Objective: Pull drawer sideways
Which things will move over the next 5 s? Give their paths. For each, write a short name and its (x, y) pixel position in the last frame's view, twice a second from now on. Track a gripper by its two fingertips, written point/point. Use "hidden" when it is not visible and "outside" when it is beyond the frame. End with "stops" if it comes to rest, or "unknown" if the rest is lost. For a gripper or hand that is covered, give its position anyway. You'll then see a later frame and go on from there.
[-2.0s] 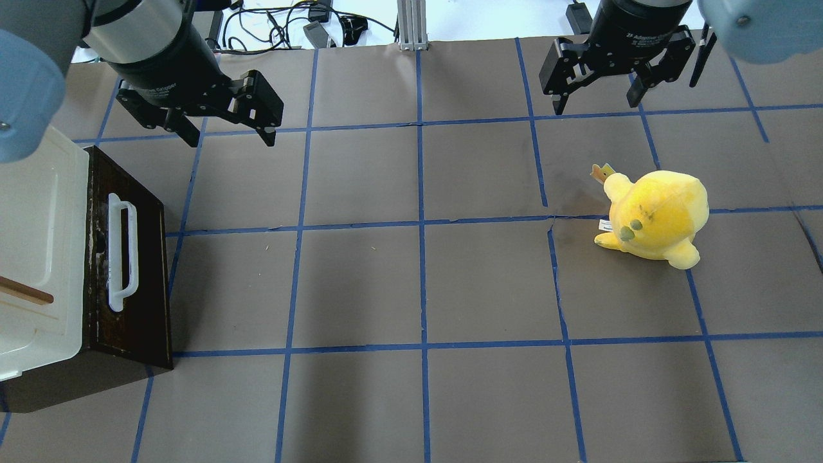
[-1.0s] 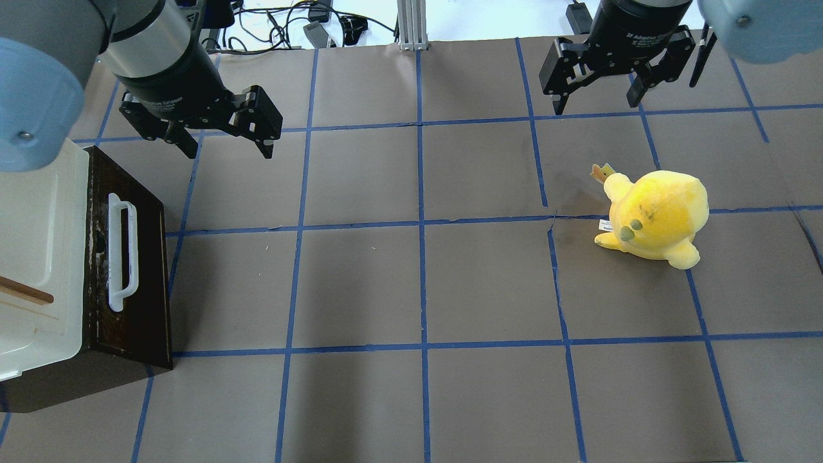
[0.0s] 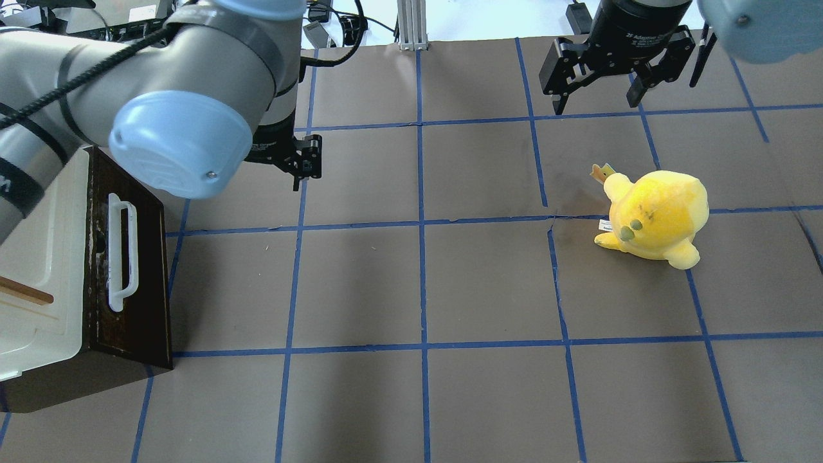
robot's left gripper: (227, 181)/(292, 187) (206, 237)/(265, 241) (152, 235)/(206, 249) (123, 231)/(173, 250) (120, 220)/(166, 242) (112, 221)/(155, 243) (108, 220)/(147, 243) (109, 222)/(140, 240) (111, 225)/(139, 241) (114, 229)/(136, 242) (116, 231)/(135, 242)

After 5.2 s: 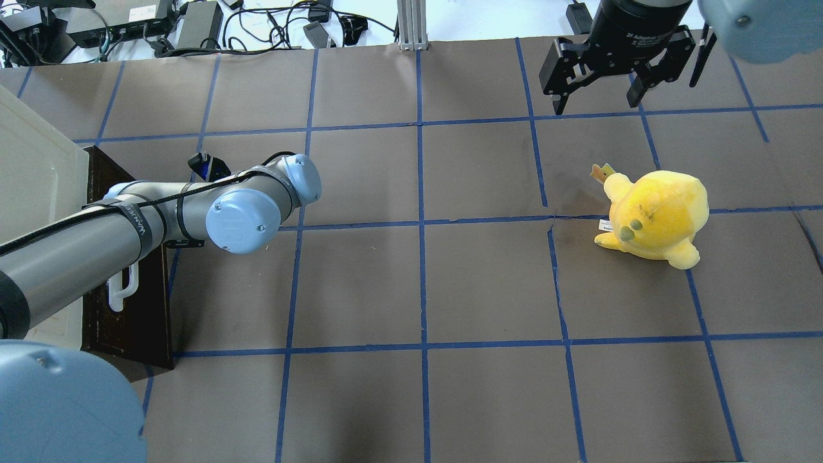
dark wooden drawer with white handle: (81, 257) (81, 257) (81, 257) (81, 257) (81, 257) (82, 257) (84, 257) (91, 256) (103, 255) (115, 253) (125, 252)
robot's left gripper: (116, 231)/(135, 242) (116, 231)/(134, 241) (117, 232)/(133, 241) (119, 233)/(131, 240) (120, 234)/(129, 240) (120, 233)/(130, 238) (122, 231)/(132, 236) (131, 231)/(141, 237) (143, 228)/(153, 233) (158, 223)/(168, 229) (172, 222)/(181, 227)

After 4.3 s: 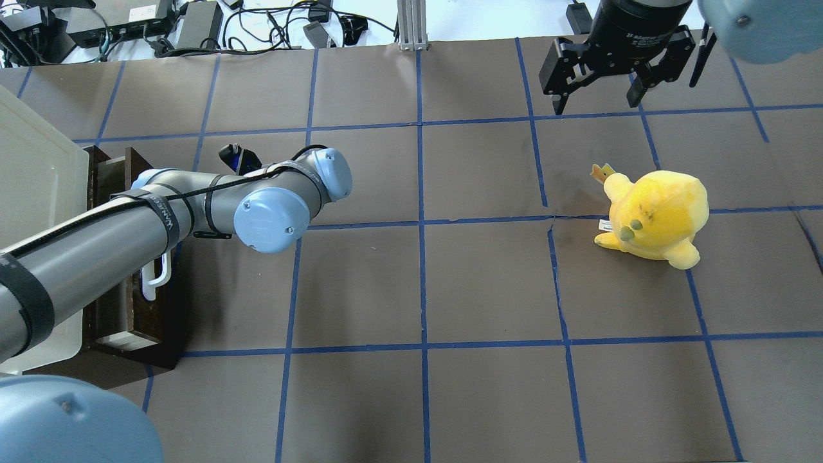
dark wooden drawer with white handle: (112, 253) (122, 252) (131, 251) (139, 251) stops
robot's left gripper: (153, 224)/(163, 230) (169, 223)/(178, 229) (175, 220)/(184, 225) (183, 216)/(193, 223) (185, 215)/(201, 225) (209, 206)/(246, 226) (262, 186)/(308, 203) (270, 172)/(325, 179) (199, 157)/(262, 152) (183, 158)/(252, 153) (183, 159)/(253, 153)

